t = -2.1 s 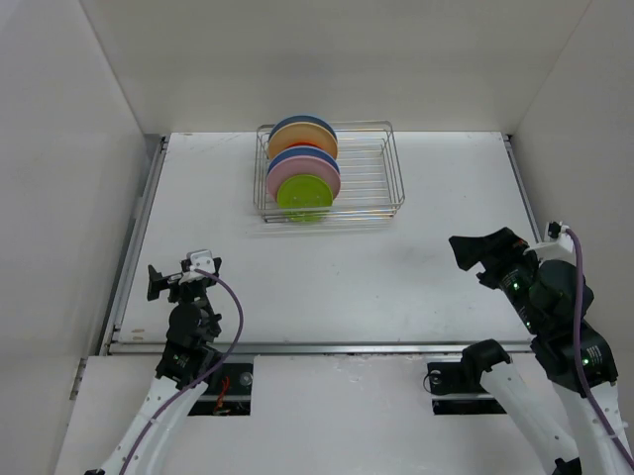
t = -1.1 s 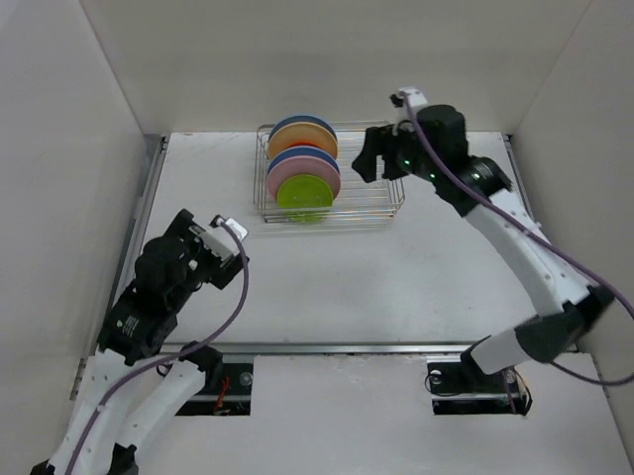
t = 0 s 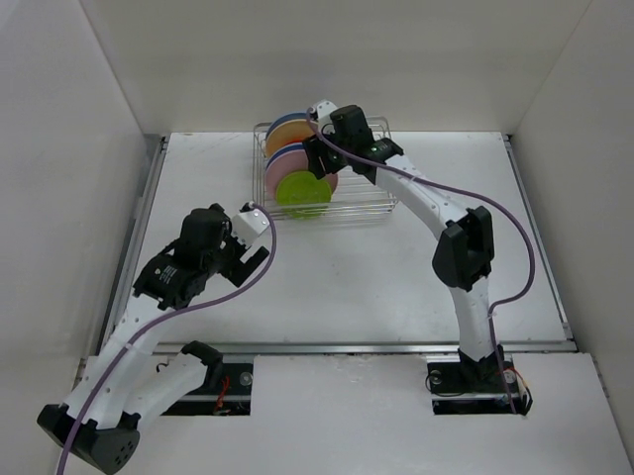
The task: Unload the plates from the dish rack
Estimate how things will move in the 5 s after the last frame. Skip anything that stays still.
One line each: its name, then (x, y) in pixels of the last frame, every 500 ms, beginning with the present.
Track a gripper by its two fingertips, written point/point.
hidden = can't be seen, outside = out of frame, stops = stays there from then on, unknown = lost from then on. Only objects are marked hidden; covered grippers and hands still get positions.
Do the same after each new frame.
wire dish rack: (325, 169) (325, 169) (325, 169) (324, 169) (316, 169) (308, 173) (308, 173) (308, 173) (308, 173) (310, 174) (319, 177)
small green plate: (303, 194) (303, 194) (303, 194) (302, 193) (299, 181) (301, 174) (317, 272) (312, 284) (310, 288) stops
pink plate: (301, 178) (301, 179) (301, 179) (300, 179) (291, 176) (278, 177) (278, 177) (278, 177) (278, 177) (280, 178) (291, 184)
blue plate: (301, 170) (301, 170) (301, 170) (300, 170) (293, 167) (282, 168) (282, 168) (282, 168) (282, 168) (284, 169) (292, 175)
robot's left gripper: (217, 233)/(247, 262) (217, 235)/(247, 264) (215, 235)/(245, 264) (216, 236)/(246, 265) (217, 239)/(247, 268) (210, 220)/(245, 247) (228, 144)/(268, 159) (209, 188)/(233, 186) (224, 182)/(236, 181) (232, 184)/(234, 184) (245, 197)/(247, 197)
robot's right gripper: (309, 169)/(327, 158) (318, 175)/(341, 163) (307, 177)/(324, 165) (303, 185)/(321, 172) (313, 178)/(313, 178) (323, 159)/(324, 158) (335, 271)/(336, 270) (331, 277)/(336, 276) (334, 278)/(344, 276) (324, 222)/(339, 219) (307, 181)/(321, 177)

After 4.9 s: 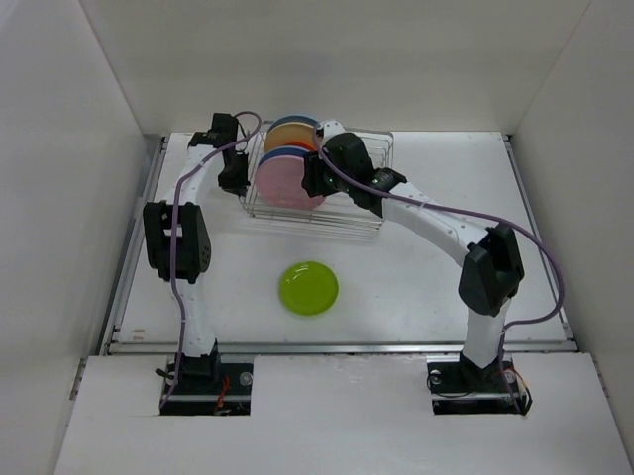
wire dish rack: (318, 177) (324, 178) (325, 178) (324, 181) (334, 191) (333, 194) (329, 181) (329, 174) stops
pink plate: (290, 183) (297, 186) (298, 186) (298, 181) (307, 175) (336, 141) (434, 172) (455, 221) (461, 236) (459, 241) (459, 241)
blue plate: (291, 174) (297, 177) (298, 177) (297, 177) hidden (305, 190) (302, 181) (302, 176) stops
small red-orange plate: (294, 165) (298, 168) (298, 168) hidden hidden (305, 180) (303, 172) (302, 167) stops
tan yellow plate: (297, 150) (299, 153) (299, 153) (300, 155) (311, 162) (312, 165) (304, 157) stops
blue plate: (298, 143) (299, 146) (299, 146) (301, 148) (312, 153) hidden (305, 150) (301, 146) stops
robot's left gripper: (244, 195)/(246, 195) (250, 210)/(260, 209) (250, 214)/(261, 213) (250, 215)/(253, 214) (254, 217)/(257, 217) (255, 219)/(258, 219) (259, 217)/(262, 215) (260, 215)/(263, 214) (259, 215)/(262, 214) (250, 213)/(267, 208) (246, 182)/(268, 186)
robot's right gripper: (304, 183)/(319, 178) (313, 179)/(329, 172) (313, 176)/(325, 169) (325, 172)/(325, 172) (337, 164)/(339, 163) (370, 139)/(373, 139) (450, 204)/(452, 205) (465, 249)/(466, 251) (465, 266)/(467, 274) (477, 246)/(485, 276) (472, 214)/(492, 237)

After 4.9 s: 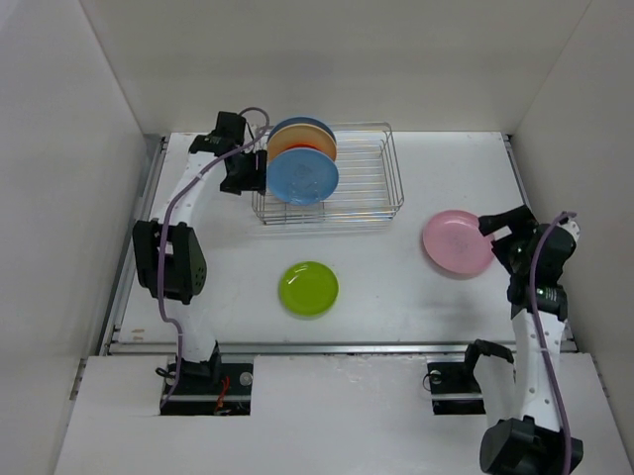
blue plate: (302, 176) (301, 175) (308, 167) (314, 138) (338, 193) (347, 217) (375, 198) (455, 199) (466, 234) (461, 238) (455, 244)
robot's left gripper: (244, 192)/(264, 193) (271, 151)/(284, 158) (275, 161)/(277, 161) (274, 136)/(276, 137) (301, 195)/(302, 196) (310, 218)/(312, 218) (289, 200)/(318, 210) (238, 180)/(273, 187) (239, 195)/(272, 203) stops
robot's right gripper: (481, 217)/(499, 243) (439, 213)/(463, 229) (428, 213)/(453, 227) (410, 207)/(438, 217) (375, 213)/(401, 211) (371, 215)/(376, 216) (393, 207)/(397, 208) (490, 213)/(492, 218) (480, 254)/(481, 258) (466, 244)/(474, 270) (470, 245)/(481, 276)

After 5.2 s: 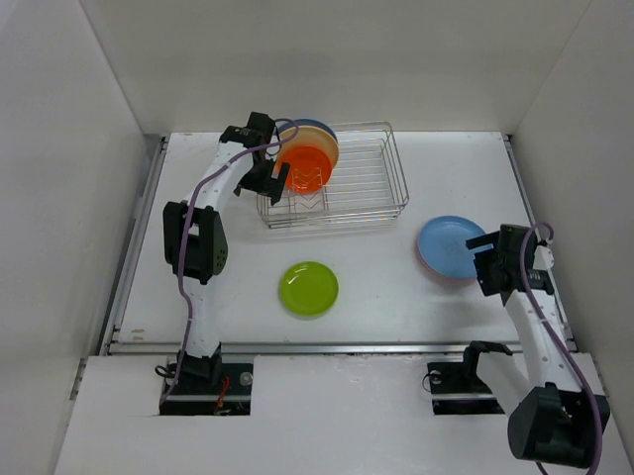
small red-orange plate: (304, 169) (304, 169) (304, 169) (304, 169) (304, 169) (304, 169) (305, 162) (309, 147) (317, 157) (327, 179) (332, 198)
robot's left gripper: (240, 194)/(273, 204) (247, 181)/(279, 190) (272, 152)/(296, 165) (275, 154)/(298, 169) (283, 154)/(296, 162) (284, 159)/(286, 160) (286, 155)/(287, 156) (284, 147)/(285, 148) (290, 144)/(292, 145) (299, 171)/(301, 172) (305, 193)/(306, 194)
robot's right gripper: (469, 245)/(480, 276) (457, 239)/(471, 266) (456, 228)/(472, 254) (446, 220)/(464, 243) (430, 218)/(447, 236) (429, 212)/(447, 231) (435, 209)/(455, 227) (430, 206)/(452, 222) (379, 211)/(406, 215) (355, 211)/(379, 208) (346, 210)/(366, 206)

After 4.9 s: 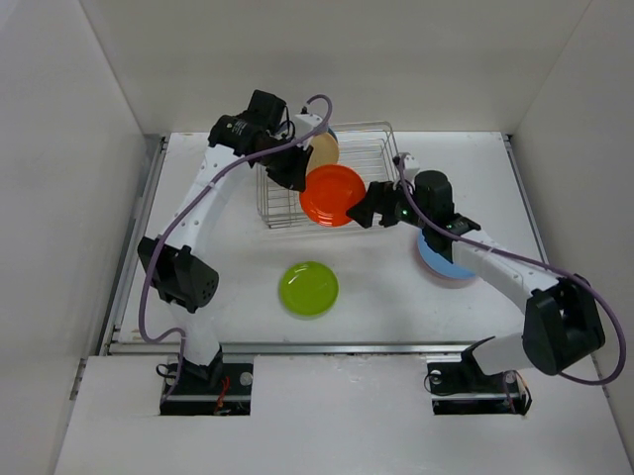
small green plate: (308, 288) (308, 288) (308, 288) (303, 294) (303, 294) (308, 297) (319, 296) hidden hidden hidden hidden
small red-orange plate: (333, 195) (329, 209) (320, 244) (307, 283) (305, 290) (309, 294) (321, 294) stops
robot's left gripper: (304, 188)/(306, 189) (302, 197)/(305, 200) (266, 187)/(296, 201) (233, 189)/(267, 200) (230, 189)/(265, 200) (224, 191)/(260, 204) (220, 196)/(256, 209) (218, 175)/(255, 188) (244, 122)/(271, 138) (271, 123)/(291, 136) (280, 131)/(291, 138)
robot's right gripper: (347, 212)/(369, 207) (345, 209)/(346, 208) (336, 243)/(337, 243) (321, 278)/(323, 278) (311, 290)/(325, 286) (312, 298)/(337, 288) (321, 294)/(352, 283) (331, 265)/(366, 259) (354, 185)/(391, 188) (357, 172)/(394, 171) (347, 179)/(383, 177)

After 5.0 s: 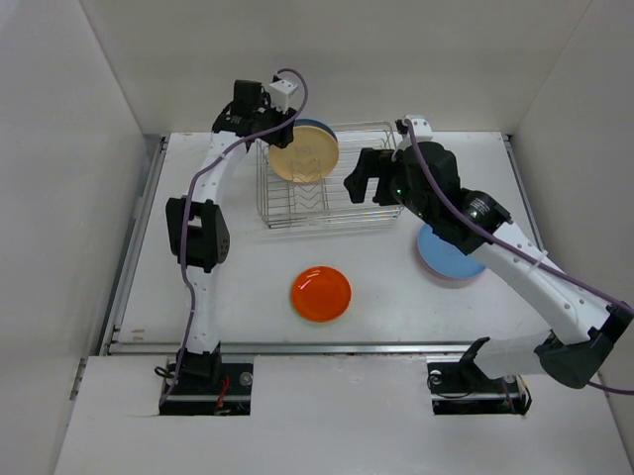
tan yellow plate: (303, 153) (303, 148) (306, 135) (319, 133) (336, 180) (359, 194) (420, 201) (468, 228) (461, 246) (456, 245) (454, 244)
robot's left gripper: (280, 131)/(291, 138) (278, 138)/(279, 139) (278, 131)/(280, 132) (285, 115)/(287, 116) (303, 166)/(305, 167) (303, 175)/(307, 178) (264, 163)/(286, 169) (263, 188)/(279, 193) (261, 181)/(266, 184) (256, 179)/(261, 181) (246, 147)/(273, 164)
robot's right gripper: (347, 179)/(383, 177) (346, 182)/(382, 179) (347, 184)/(382, 181) (356, 177)/(391, 180) (359, 187)/(389, 191) (373, 197)/(378, 198) (447, 214)/(451, 217) (480, 252)/(483, 257) (469, 260)/(472, 265) (457, 259)/(475, 288) (459, 237)/(479, 266)

